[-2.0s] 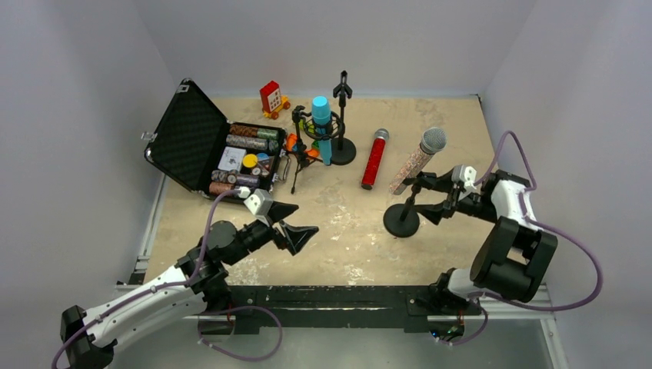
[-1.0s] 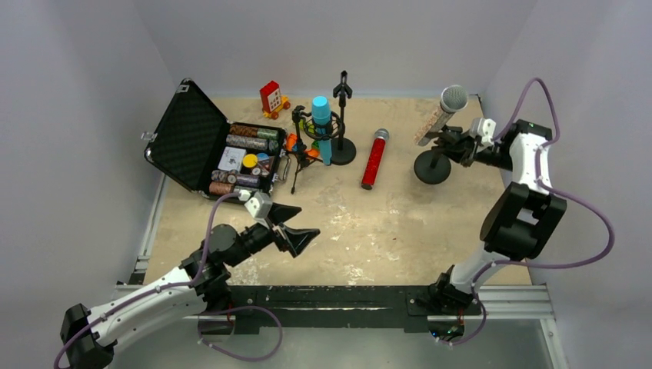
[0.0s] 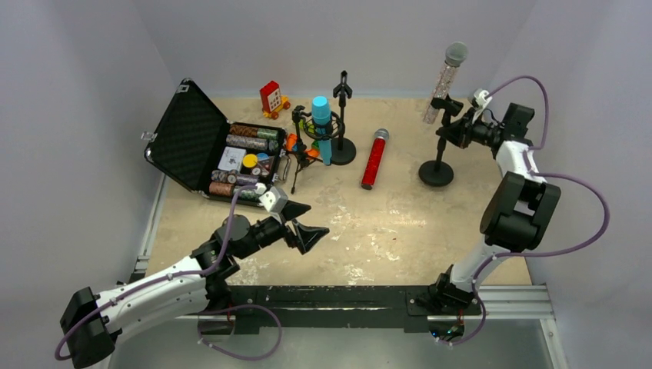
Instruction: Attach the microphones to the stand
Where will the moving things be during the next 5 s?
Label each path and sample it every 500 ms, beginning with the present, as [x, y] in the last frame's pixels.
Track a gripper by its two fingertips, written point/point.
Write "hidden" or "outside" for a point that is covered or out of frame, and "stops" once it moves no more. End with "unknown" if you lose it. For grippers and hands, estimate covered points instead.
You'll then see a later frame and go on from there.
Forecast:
glittery silver microphone: [446, 81] [460, 65] [460, 66] [462, 77] [467, 82] stops
black round-base microphone stand: [439, 150] [443, 134] [444, 133] [444, 138] stops
red microphone: [375, 158] [375, 158] [375, 158] [375, 158] [375, 158] [375, 158] [375, 158] [375, 158] [375, 158] [375, 158] [393, 163]
black round-base microphone stand: [342, 128] [342, 128] [342, 128] [342, 128] [342, 128] [342, 128] [342, 128] [342, 128] [342, 128] [342, 128] [362, 144]
robot's left gripper: [311, 207]/[328, 228] [309, 207]/[326, 228] [310, 209]/[327, 230] [307, 210]/[323, 232] [304, 212]/[321, 234] [289, 213]/[309, 231] [274, 216]/[298, 230] [273, 208]/[299, 220] [271, 207]/[297, 219] [271, 207]/[298, 219] [278, 208]/[303, 223]
robot's right gripper: [438, 130]/[439, 129] [450, 102]/[452, 101] [445, 113]/[449, 111] [452, 124]/[462, 118] [454, 147]/[468, 139] [444, 173]/[459, 161] [398, 159]/[407, 140] [351, 115]/[362, 97] [337, 113]/[348, 98] [333, 100]/[336, 95] [354, 93]/[356, 87]

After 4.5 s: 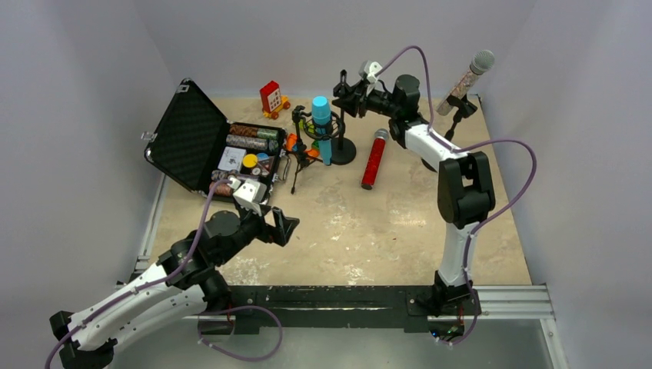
red microphone: [375, 158] [393, 163] [409, 169] stops
black round-base microphone stand: [342, 128] [362, 144] [381, 172] [374, 212] [377, 220] [378, 221] [378, 221] [357, 214] [349, 213] stops
robot's left gripper: [271, 207]/[298, 219] [278, 208]/[303, 223] [287, 209]/[308, 228] [302, 216]/[320, 234] [322, 201]/[340, 221] [350, 195]/[365, 221] [382, 199]/[393, 221] [382, 202]/[384, 205] [364, 205]/[364, 208] [350, 194]/[354, 217] [307, 185]/[322, 207]
robot's right gripper: [333, 100]/[336, 95] [353, 93]/[356, 87] [374, 138]/[378, 131] [354, 190]/[356, 183] [368, 220]/[375, 195] [393, 220]/[401, 194] [405, 206]/[420, 184] stops

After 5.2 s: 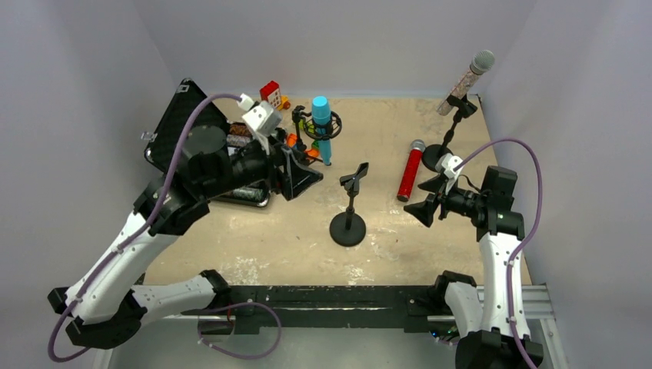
red microphone: [411, 170] [411, 170] [411, 170] [411, 170] [411, 170] [411, 170] [411, 170] [408, 170] [402, 169] [400, 182] [404, 186]
robot's left gripper: [304, 156]/[323, 175] [342, 153]/[365, 170] [356, 167]/[368, 178] [370, 179]/[372, 184] [367, 160]/[376, 185] [293, 171]/[316, 201] [271, 203]/[295, 223] [269, 205]/[294, 223] [268, 207]/[292, 224] stops
robot's right gripper: [405, 206]/[418, 186] [404, 207]/[417, 186] [404, 207]/[417, 186] [404, 207]/[417, 186] [405, 206]/[418, 186] [405, 191]/[425, 179] [397, 174]/[419, 171] [398, 182]/[417, 180] [399, 186]/[408, 186] [404, 202]/[413, 199] [408, 213]/[421, 206]

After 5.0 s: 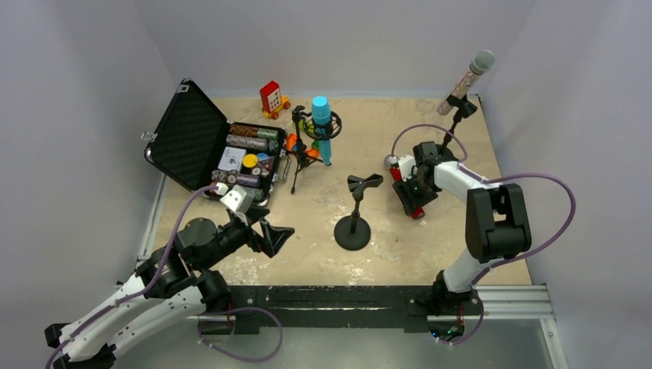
red microphone: [404, 187] [404, 181] [400, 150] [391, 148] [383, 159] [382, 162] [381, 168] [379, 175] stops
robot's left gripper: [270, 210]/[293, 228] [274, 211]/[296, 231] [303, 198]/[316, 232] [339, 180]/[346, 218] [354, 163]/[363, 201] [358, 171]/[368, 202] [363, 182]/[367, 193] [363, 184]/[367, 194] [364, 187]/[369, 198] [363, 187]/[368, 199] [359, 187]/[367, 206]
robot's right gripper: [408, 213]/[421, 206] [412, 208]/[421, 203] [418, 183]/[426, 175] [401, 177]/[402, 163] [396, 184]/[395, 169] [394, 186]/[394, 171] [391, 184]/[390, 170] [385, 201]/[384, 187] [376, 207]/[373, 194] [379, 208]/[376, 195] [380, 205]/[378, 192]

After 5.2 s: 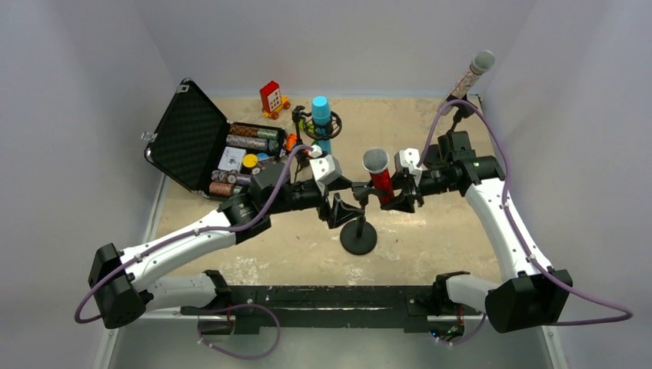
red microphone: [380, 176] [384, 179] [385, 181] [394, 162] [402, 134] [404, 112] [409, 97] [418, 100] stops
black round-base microphone stand: [362, 222] [362, 222] [362, 222] [373, 202] [383, 176] [386, 156] [389, 142] stops
robot's left gripper: [355, 185]/[364, 211] [333, 195]/[343, 223] [317, 205]/[327, 232] [314, 208]/[325, 234] [307, 207]/[319, 234] [301, 209]/[314, 234] [297, 211]/[311, 234] [291, 211]/[307, 233] [253, 187]/[281, 205] [243, 170]/[275, 180] [223, 182]/[254, 194]
robot's right gripper: [381, 206]/[380, 191] [386, 201]/[386, 172] [381, 202]/[377, 172] [385, 184]/[385, 168] [397, 137]/[402, 122] [398, 107]/[407, 95] [396, 108]/[405, 98] [410, 114]/[431, 92] [431, 138]/[462, 116] [433, 167]/[469, 153] [447, 174]/[487, 168]

